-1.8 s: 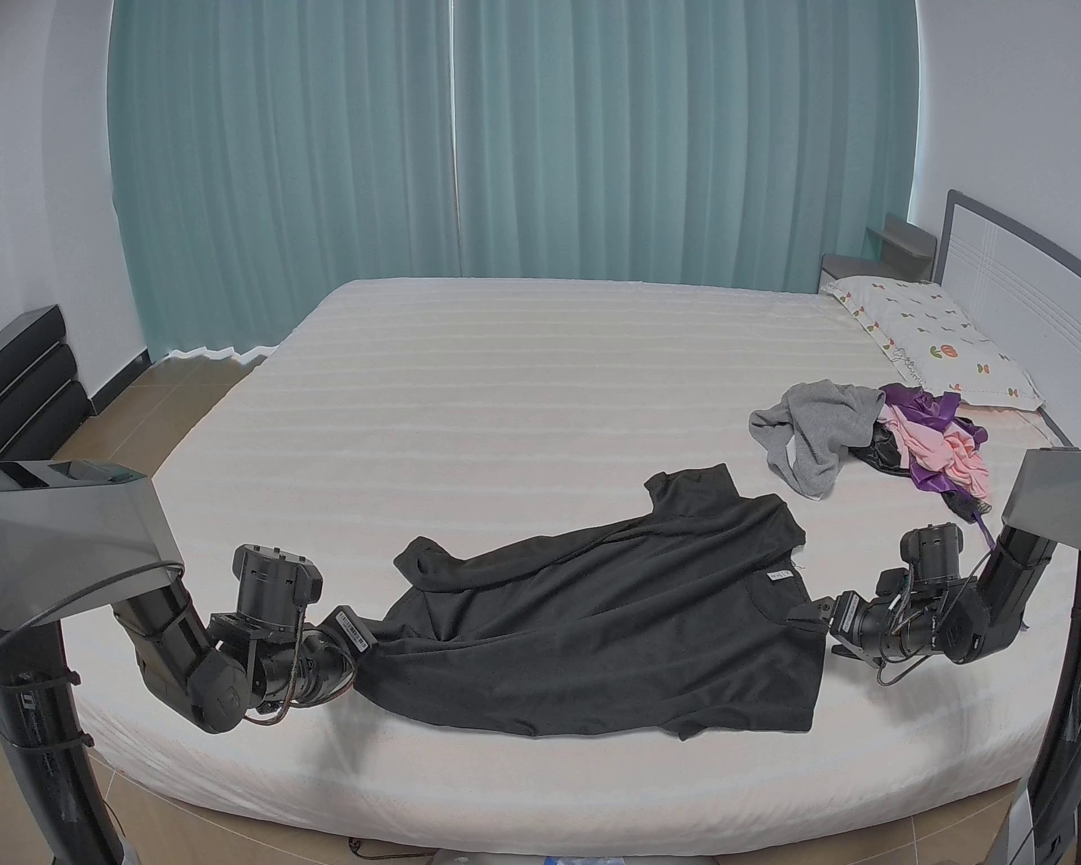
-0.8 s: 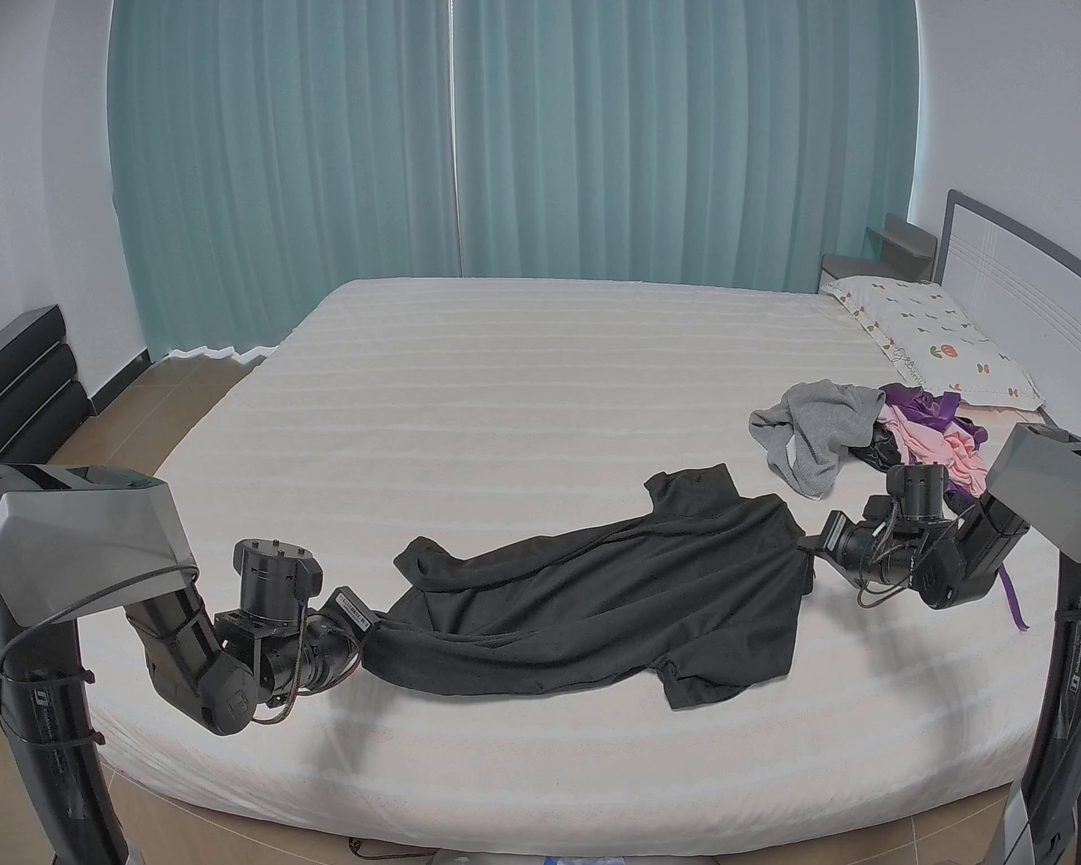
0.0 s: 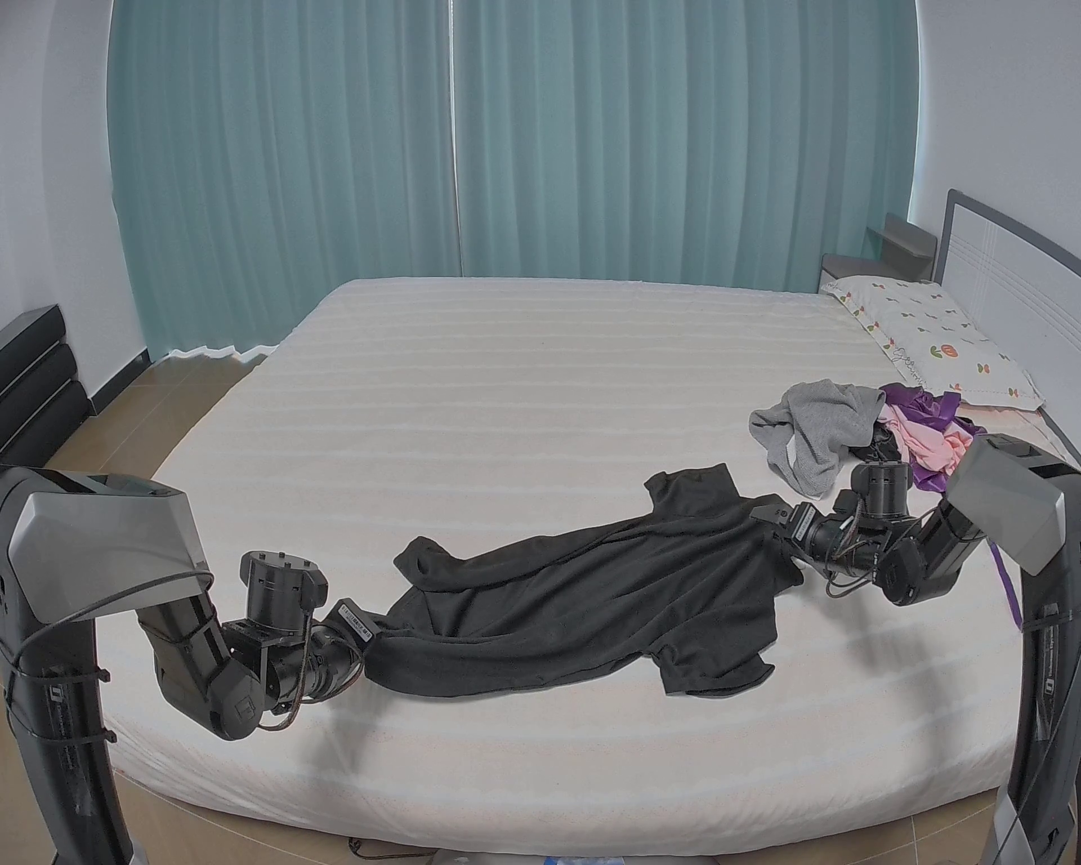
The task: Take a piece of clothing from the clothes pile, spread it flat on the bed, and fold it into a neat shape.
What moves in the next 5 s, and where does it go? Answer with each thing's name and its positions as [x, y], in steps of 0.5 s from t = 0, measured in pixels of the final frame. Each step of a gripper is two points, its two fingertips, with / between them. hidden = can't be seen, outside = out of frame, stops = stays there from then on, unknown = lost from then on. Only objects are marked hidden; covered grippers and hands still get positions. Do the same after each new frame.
black T-shirt: [610, 596] [610, 596] [610, 597] [611, 598] [617, 608] [623, 632] [628, 652] [628, 652] [628, 652] [630, 653] [637, 656]
robot's left gripper: [372, 639]/[374, 635] [371, 641]/[374, 638] [369, 645]/[372, 642] [370, 646]/[373, 643] [368, 655]/[371, 652] [373, 686]/[377, 683] [381, 702]/[384, 700] [381, 703]/[385, 701] [381, 703]/[384, 700] [381, 704]/[385, 701] [393, 718]/[397, 716]
robot's right gripper: [755, 517]/[793, 553] [775, 612]/[817, 641] [740, 657]/[789, 676] [759, 668]/[763, 670] [805, 691]/[807, 693] [840, 768]/[843, 768] [838, 809]/[853, 807] [828, 713]/[876, 720] [799, 683]/[847, 690] [818, 698]/[820, 699] [867, 733]/[870, 733]

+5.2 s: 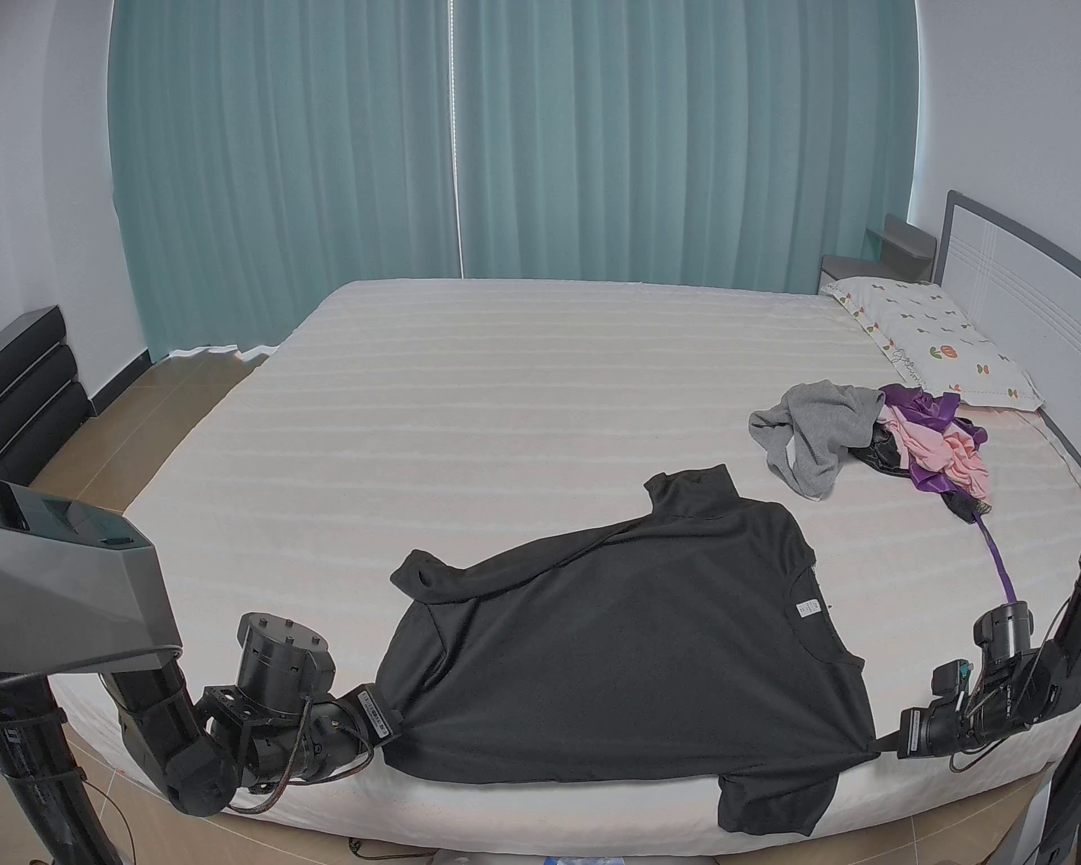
black T-shirt: [640, 657] [635, 661] [633, 657] [632, 643] [632, 637] [632, 637] [631, 637] [627, 639] stops
robot's left gripper: [394, 721]/[398, 718] [360, 727]/[425, 688] [339, 700]/[397, 654] [348, 714]/[406, 670] [346, 709]/[398, 658] [346, 708]/[389, 669] [363, 699]/[366, 697] [331, 728]/[335, 727] [305, 742]/[309, 741] stops
robot's right gripper: [870, 749]/[873, 749] [844, 711]/[887, 726] [848, 680]/[887, 706] [849, 680]/[887, 706] [848, 682]/[886, 707] [848, 681]/[886, 706] [849, 679]/[888, 704] [850, 677]/[889, 703] [847, 684]/[887, 708] [825, 691]/[869, 709] [837, 684]/[848, 690]

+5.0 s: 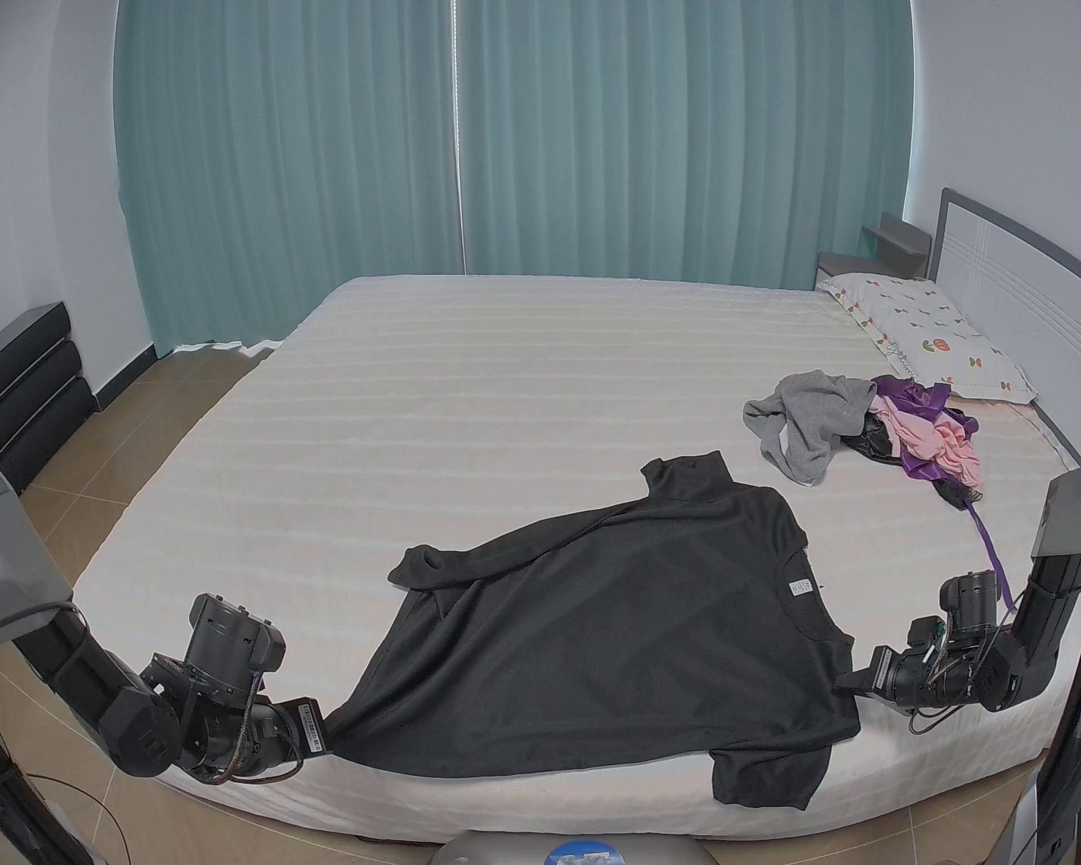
black T-shirt: [620, 642] [618, 635] [616, 635] [616, 635] [616, 635] [616, 635] [623, 640] [619, 648] [616, 650] [617, 656] [618, 669]
robot's left gripper: [311, 738]/[315, 737] [307, 727]/[312, 726] [306, 725]/[311, 724] [306, 725]/[311, 724] [306, 725]/[310, 724] [306, 725]/[310, 724] [308, 731]/[312, 730] [281, 738]/[351, 720] [287, 715]/[359, 682] [291, 713]/[361, 678] [313, 684]/[380, 641]
robot's right gripper: [837, 684]/[848, 690] [844, 641]/[846, 642] [800, 614]/[834, 637] [808, 653]/[854, 668] [786, 698]/[834, 704] [828, 720]/[830, 720] [858, 748]/[861, 747] [832, 733]/[878, 737] [850, 666]/[889, 686] stops

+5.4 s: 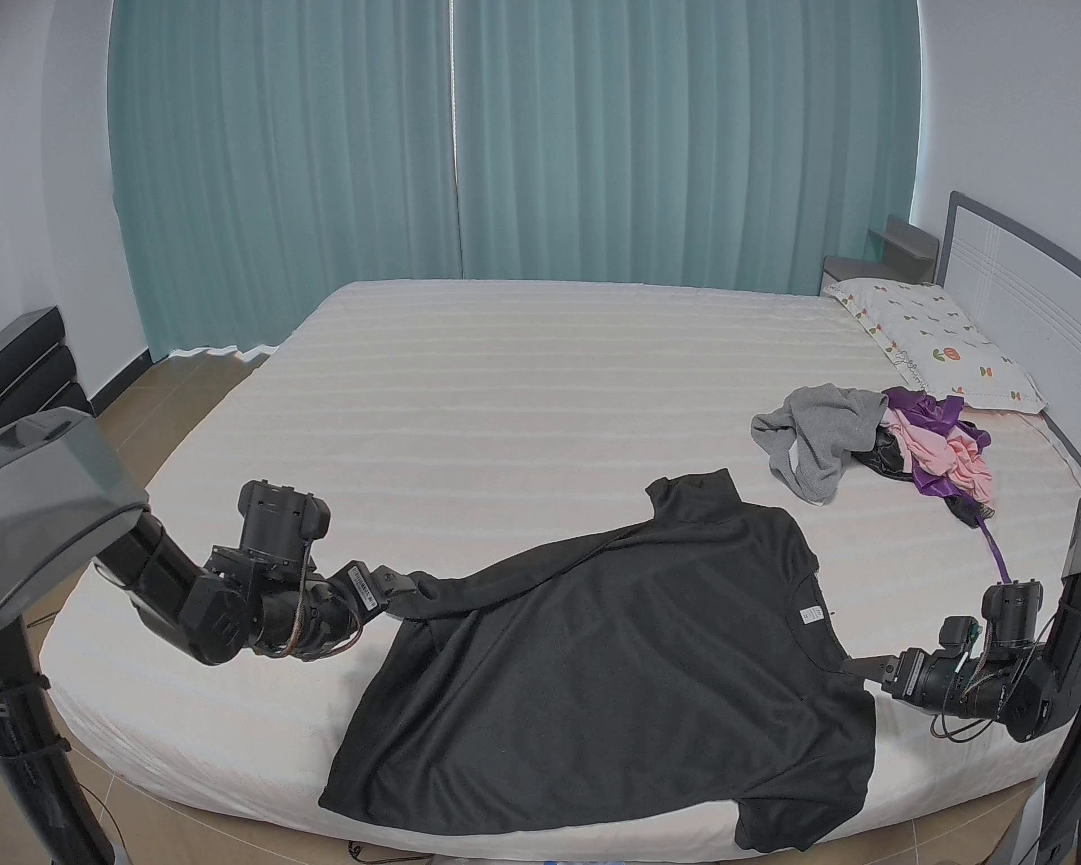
black T-shirt: [618, 679] [618, 679] [611, 671] [599, 657] stops
robot's left gripper: [347, 635]/[410, 590] [376, 617]/[436, 579] [391, 561]/[395, 559] [371, 494]/[374, 491] [373, 508]/[376, 506] [372, 518]/[375, 516] [372, 523]/[376, 521] [376, 514]/[379, 512] [357, 529]/[402, 490] [365, 546]/[406, 512] [365, 483]/[368, 481]
robot's right gripper: [845, 668]/[884, 688] [843, 669]/[882, 690] [842, 669]/[881, 690] [842, 658]/[880, 683] [815, 585]/[858, 612] [762, 512]/[808, 541] [741, 511]/[785, 540] [777, 497]/[780, 499] stops

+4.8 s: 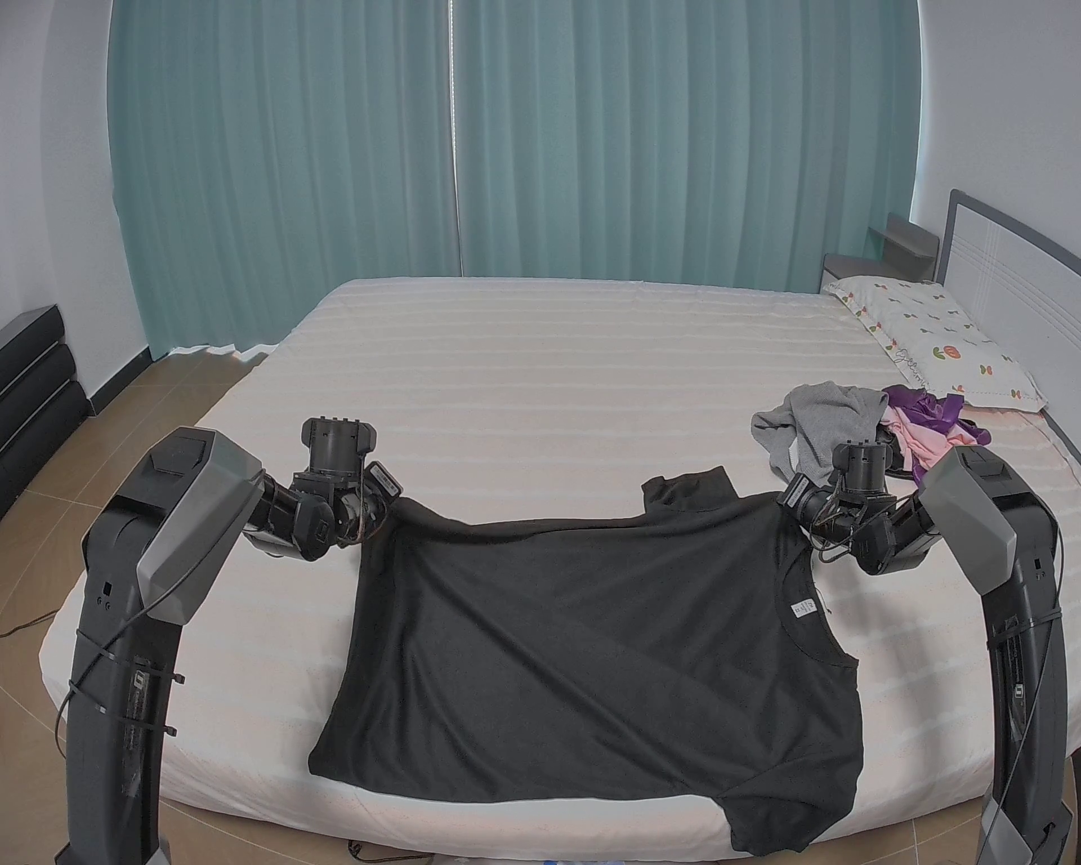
black T-shirt: [595, 655] [591, 649] [591, 650] [591, 647] [589, 631] [588, 615] [570, 614] [552, 617] stops
robot's left gripper: [375, 501]/[377, 499] [367, 491]/[370, 488] [333, 520]/[377, 474] [314, 579]/[364, 531] [302, 665]/[358, 616] [309, 703]/[363, 654] [318, 711]/[371, 661] [294, 720]/[349, 673] [280, 734]/[336, 691] [295, 714]/[302, 709] [280, 715]/[284, 713]
robot's right gripper: [783, 502]/[785, 504] [784, 502]/[786, 504] [772, 487]/[809, 524] [801, 520]/[838, 561] [838, 594]/[872, 638] [845, 611]/[877, 654] [842, 617]/[875, 660] [842, 621]/[875, 664] [838, 627]/[872, 668] [830, 639]/[866, 677] [793, 668]/[838, 694]

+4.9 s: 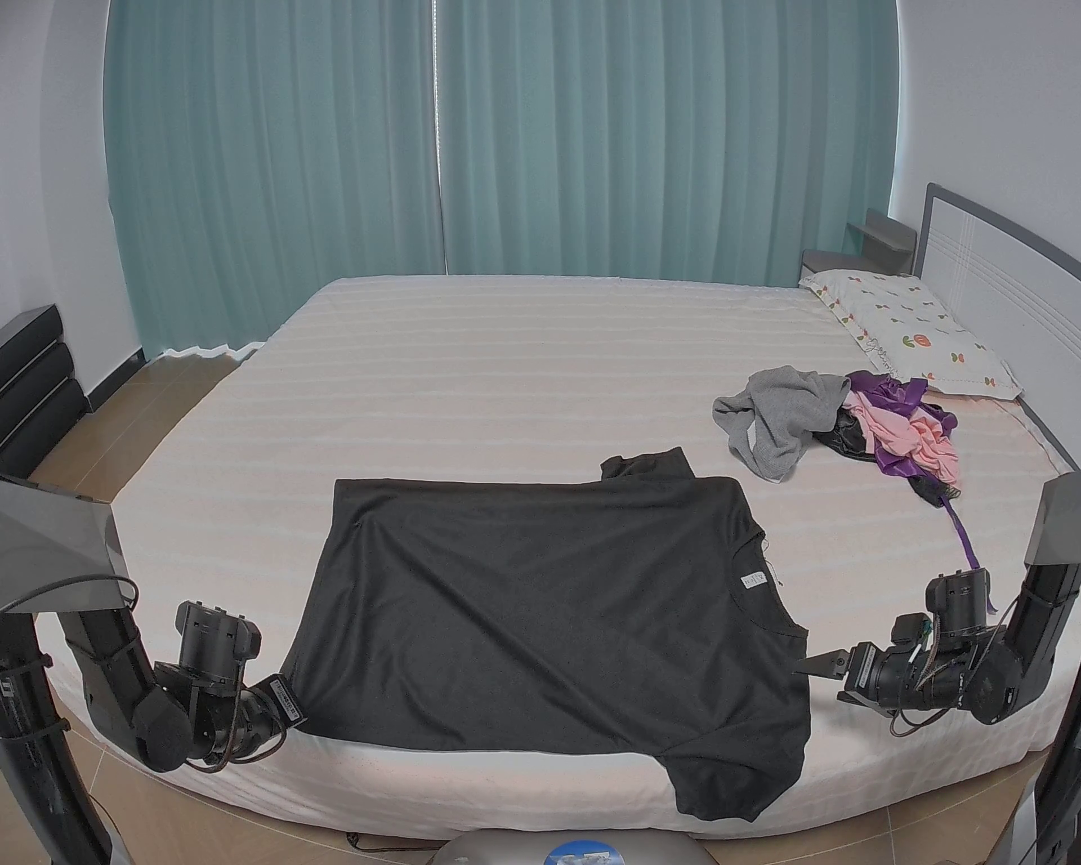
robot's right gripper: [797, 670]/[840, 697] [781, 666]/[823, 690] [803, 639]/[806, 641] [789, 613]/[807, 625] [784, 636]/[828, 660] [777, 691]/[823, 701] [775, 711]/[807, 716] [806, 731]/[809, 731] [815, 737]/[834, 737] [764, 719]/[814, 724] [788, 728]/[791, 728]

